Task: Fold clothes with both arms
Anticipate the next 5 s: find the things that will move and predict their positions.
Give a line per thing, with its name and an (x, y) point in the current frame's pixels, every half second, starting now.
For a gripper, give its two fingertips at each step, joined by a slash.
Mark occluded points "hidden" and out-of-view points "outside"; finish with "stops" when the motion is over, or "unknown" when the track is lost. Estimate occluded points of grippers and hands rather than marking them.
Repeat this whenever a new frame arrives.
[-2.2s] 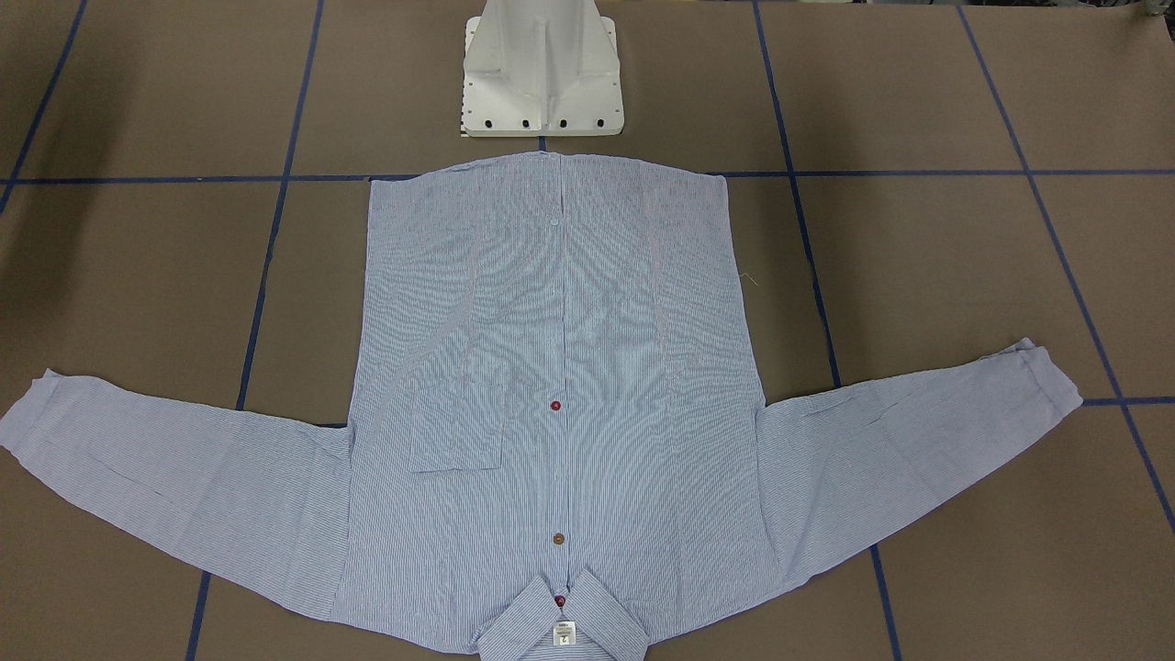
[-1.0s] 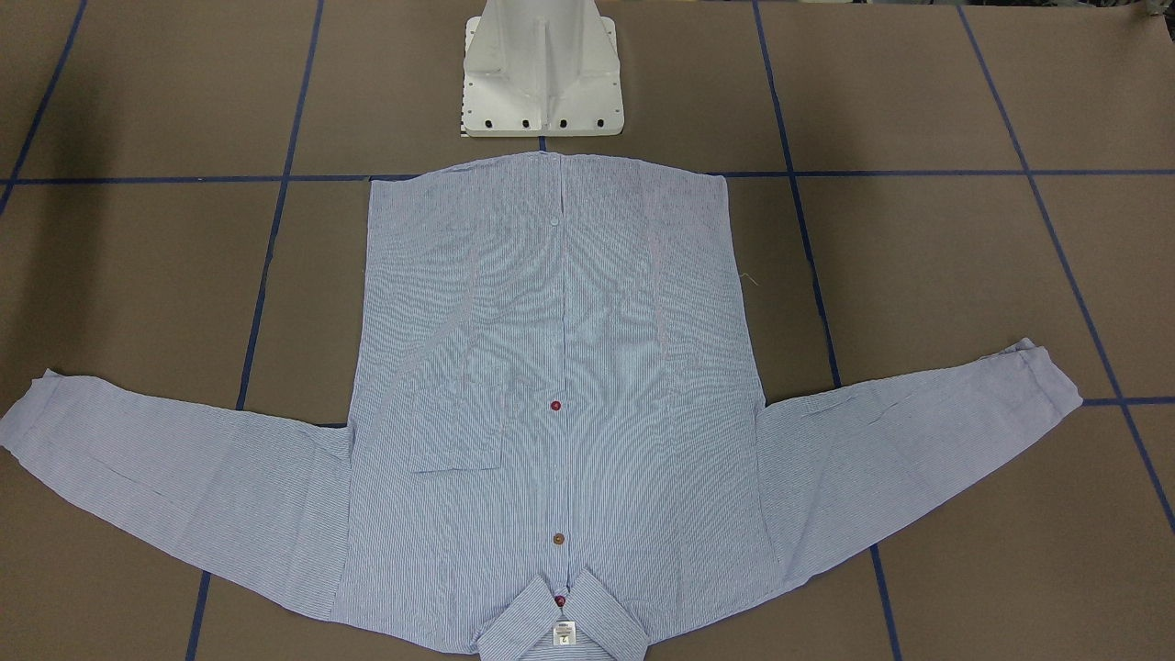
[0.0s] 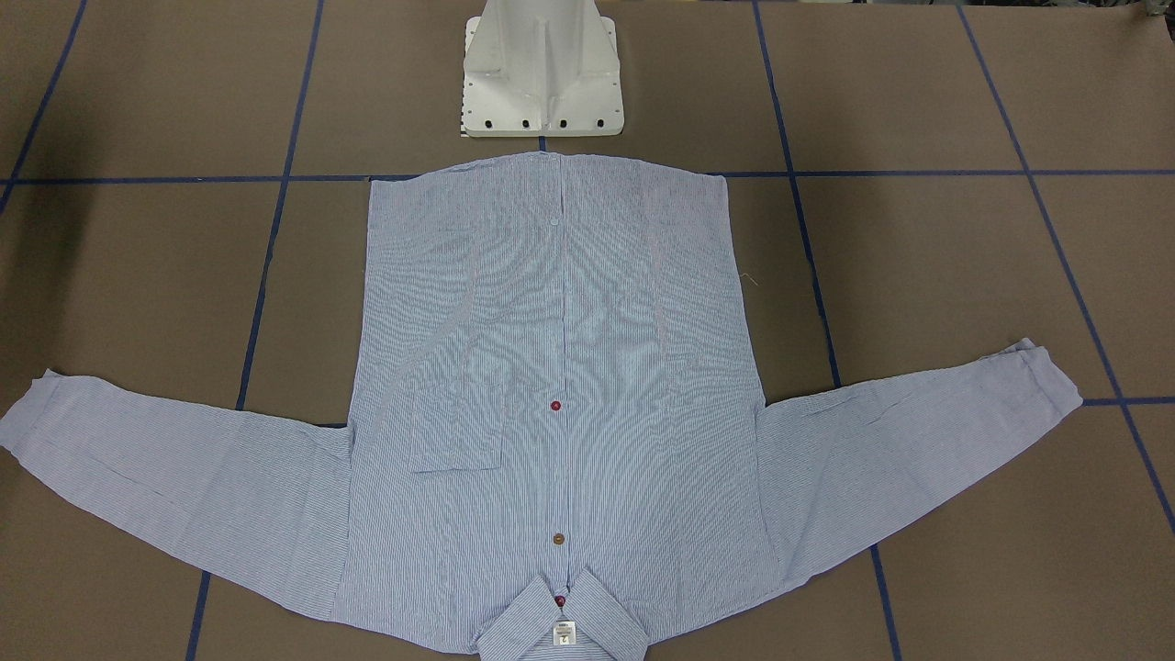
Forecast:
blue striped shirt: (553, 424) (553, 424) (553, 424) (553, 424) (553, 424) (553, 424) (553, 424) (557, 424) (561, 424) (565, 424) (583, 423)
robot's right gripper: outside outside outside (15, 422)/outside (19, 429)/outside (24, 434)/outside (28, 435)/outside (24, 437)/outside (28, 437)/(24, 438) (108, 447)/(105, 448) (354, 448)/(351, 448)

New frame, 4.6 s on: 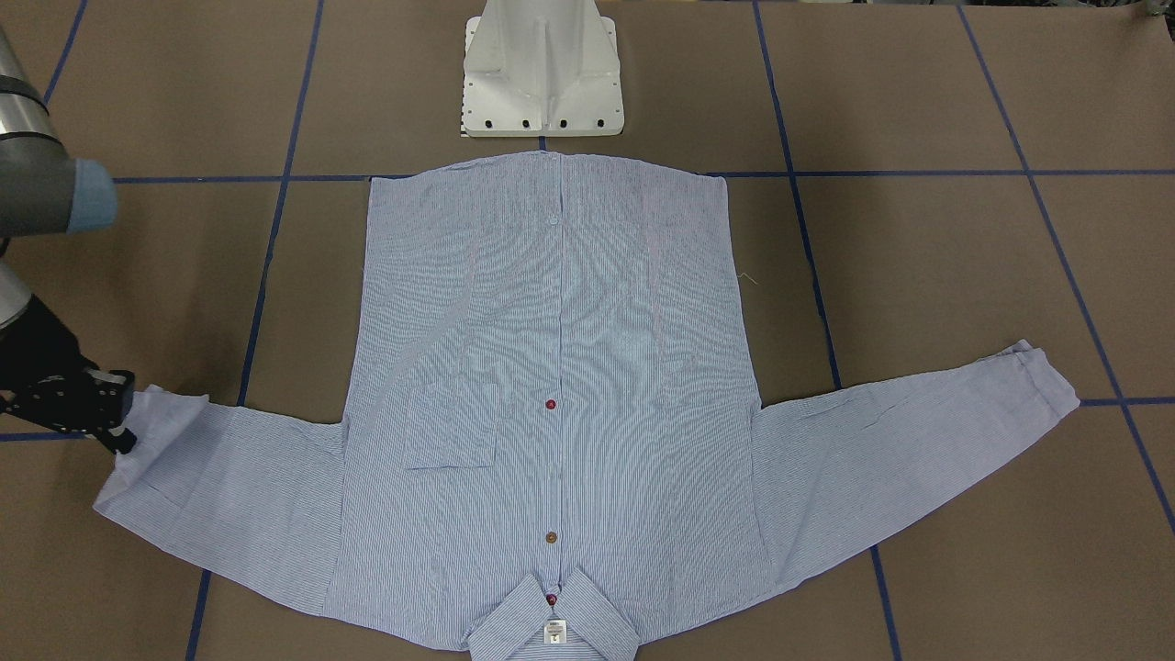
blue striped shirt: (566, 424) (585, 423) (597, 421) stops
robot's left gripper: outside outside outside outside outside outside outside (1161, 318)/(1089, 300) (1090, 341)/(1033, 331) (1049, 357)/(1010, 352) (1049, 359)/(1010, 354)
robot's right gripper: (130, 449)/(126, 450) (381, 445)/(377, 445) (560, 447)/(556, 446) (628, 441)/(622, 440) (708, 441)/(655, 425) (681, 419)/(599, 397) (460, 381)/(369, 375) (168, 297)/(66, 309) (9, 250)/outside outside outside

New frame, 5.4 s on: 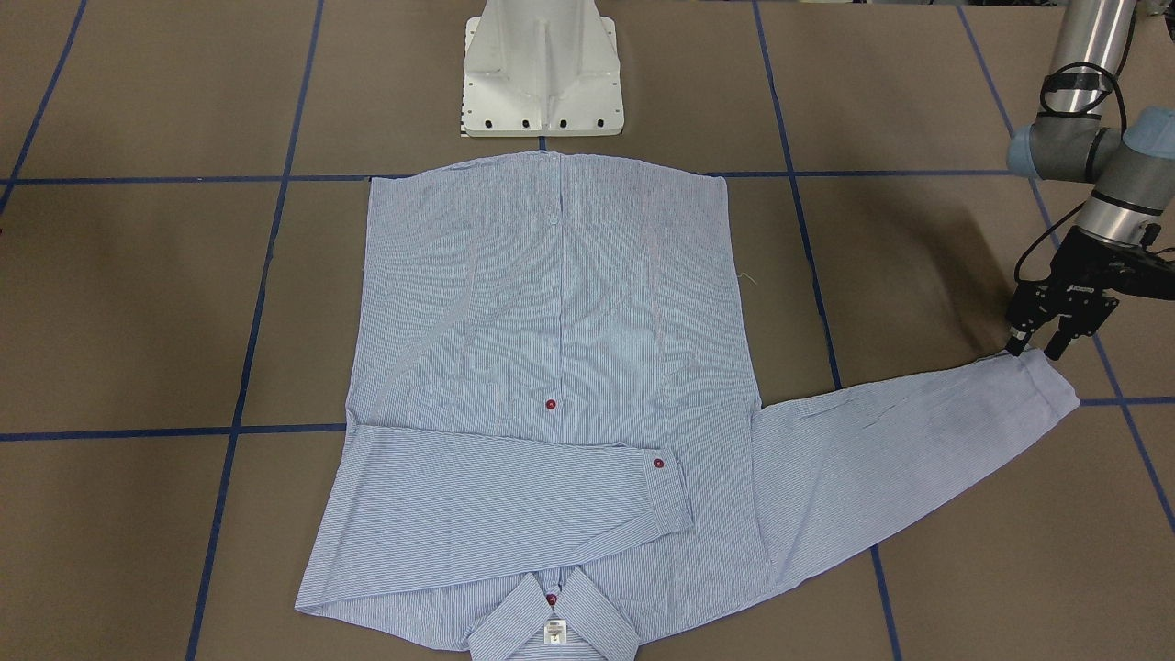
blue striped shirt: (606, 419) (605, 419) (605, 419) (600, 418) (585, 414) (570, 411) (557, 407) stops
robot's left gripper: (1050, 359)/(1011, 355) (1044, 361)/(1016, 358) (1025, 360)/(1025, 360) (988, 361)/(988, 361) (899, 382)/(899, 382) (684, 378)/(683, 377) (555, 423)/(554, 423) (482, 419)/(480, 419) (453, 391)/(417, 392) (463, 360)/(385, 355) (620, 283)/(548, 266)
robot's right gripper: outside outside outside outside outside outside outside outside outside (9, 248)/outside (186, 233)/(107, 241)

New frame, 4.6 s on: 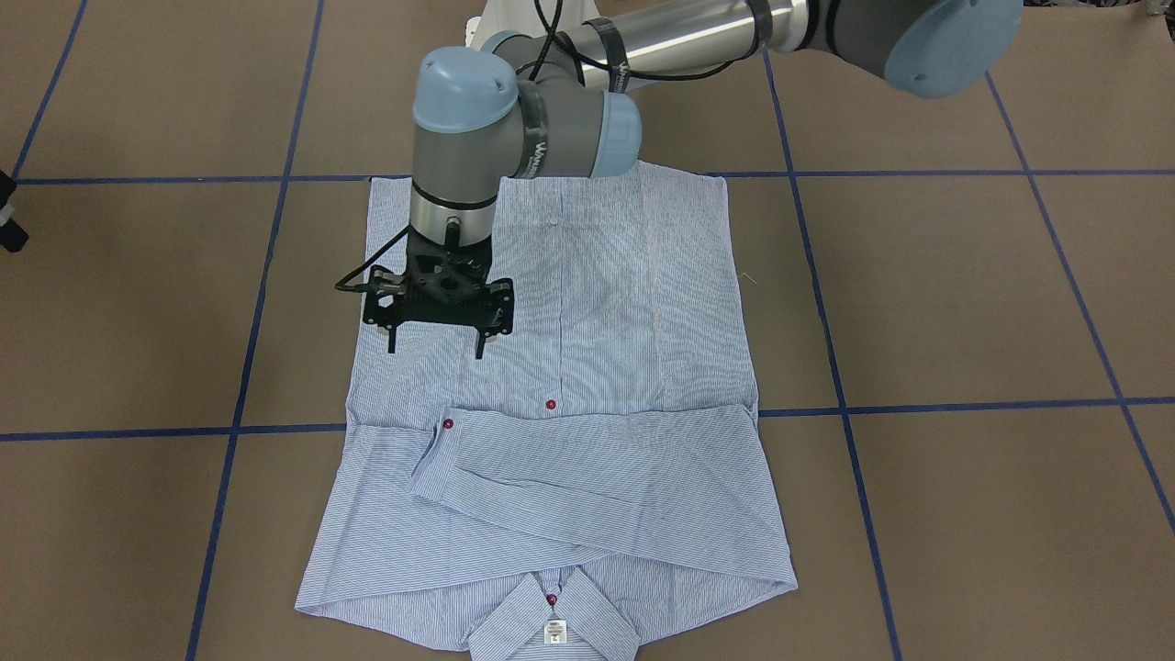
robot's left gripper: (474, 356)/(396, 350) (641, 273)/(569, 255) (735, 224)/(666, 204) (774, 202)/(716, 188) (755, 196)/(704, 190) (742, 200)/(707, 197) (727, 196)/(698, 194) (726, 191)/(698, 189) (729, 190)/(701, 189) (722, 187)/(703, 185) (710, 184)/(709, 184)
robot's right gripper: (19, 249)/outside (211, 227)/(134, 234) (360, 167)/(293, 165) (397, 140)/(336, 139) stops

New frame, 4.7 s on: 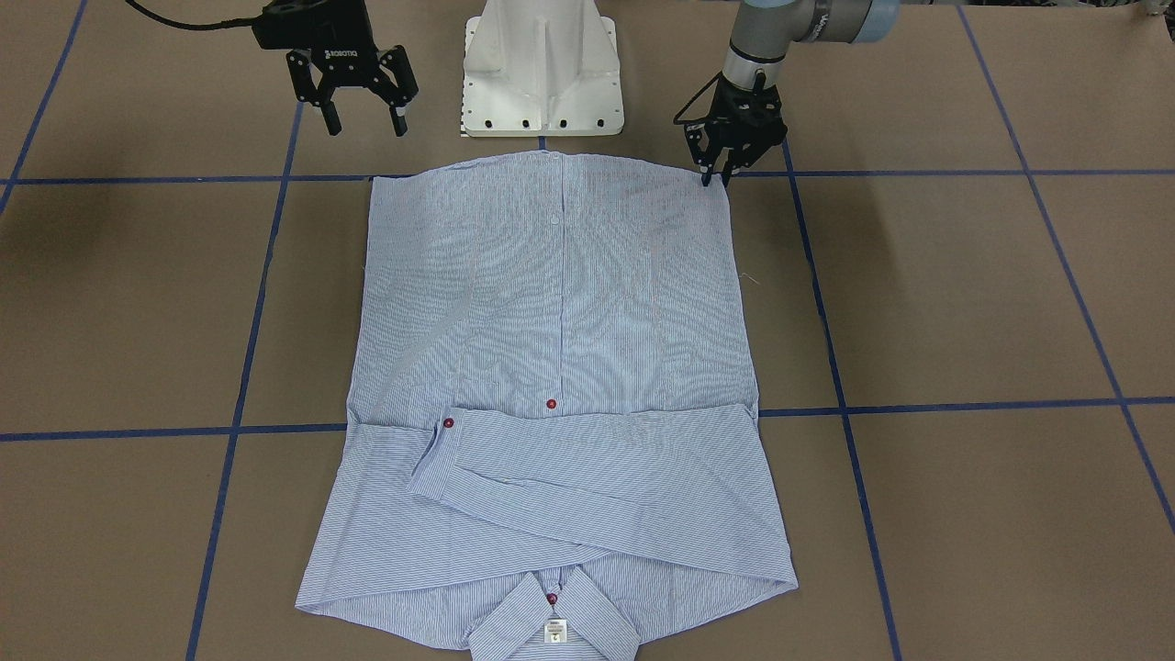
robot's left gripper: (717, 186)/(707, 185) (708, 182)/(707, 182) (704, 179)/(702, 179) (702, 178)/(701, 177) (700, 175)/(699, 175) (700, 175)/(698, 174) stops
robot's right gripper: (401, 136)/(340, 135) (405, 129)/(346, 128) (396, 131)/(343, 131) (382, 157)/(353, 158) (382, 169)/(360, 169) (378, 176)/(356, 176) (378, 179)/(356, 179) (387, 181)/(366, 180) (385, 183)/(364, 183) (378, 185)/(369, 185) (379, 185)/(354, 183)

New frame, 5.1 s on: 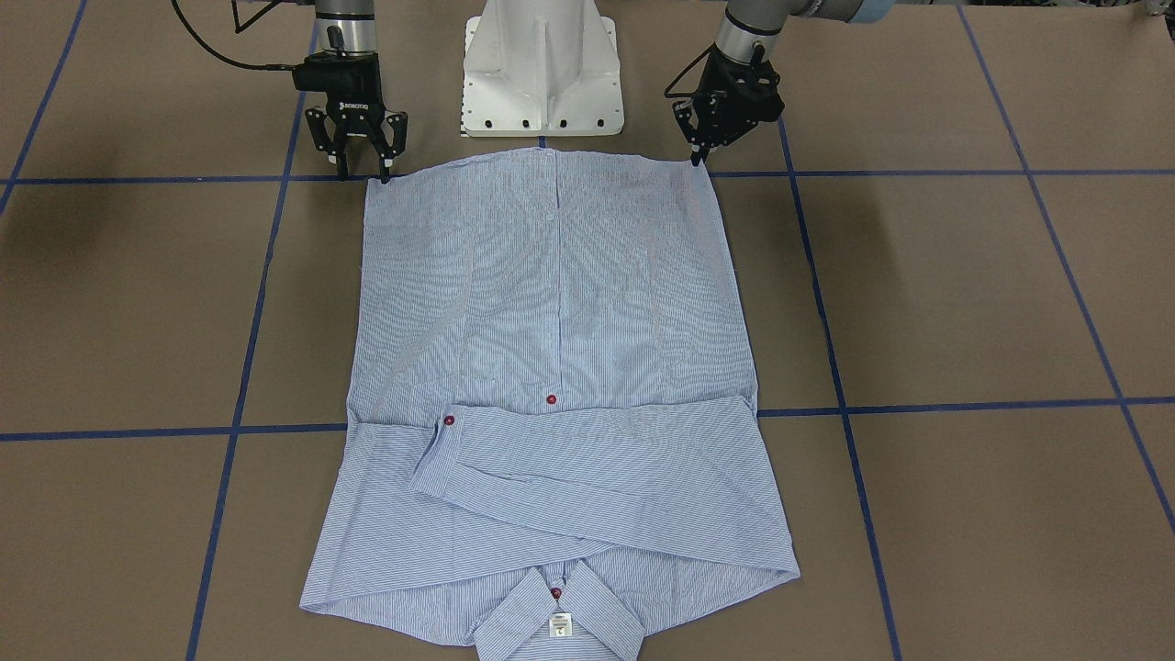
blue striped shirt: (554, 400) (554, 400) (554, 399) (554, 386) (554, 373) (554, 358) (554, 290) (557, 298) (562, 348) (566, 390) (568, 392)
robot's left gripper: (696, 166)/(695, 166) (696, 165)/(695, 165) (695, 164)/(694, 163) (694, 162)/(693, 162) (692, 159)/(691, 158) (679, 89)/(678, 89) (711, 10)/(710, 10) (718, 164)/(717, 163) (765, 275)/(763, 275) (757, 368)/(755, 368) (773, 427)/(771, 427)
robot's right gripper: (383, 185)/(348, 183) (384, 185)/(351, 183) (380, 187)/(355, 185) (388, 184)/(376, 184) (389, 177)/(389, 177) (381, 105)/(381, 105) (347, 46)/(346, 46) (345, 135)/(345, 135) (335, 265)/(335, 265) (349, 362)/(349, 362) (355, 414)/(354, 414)

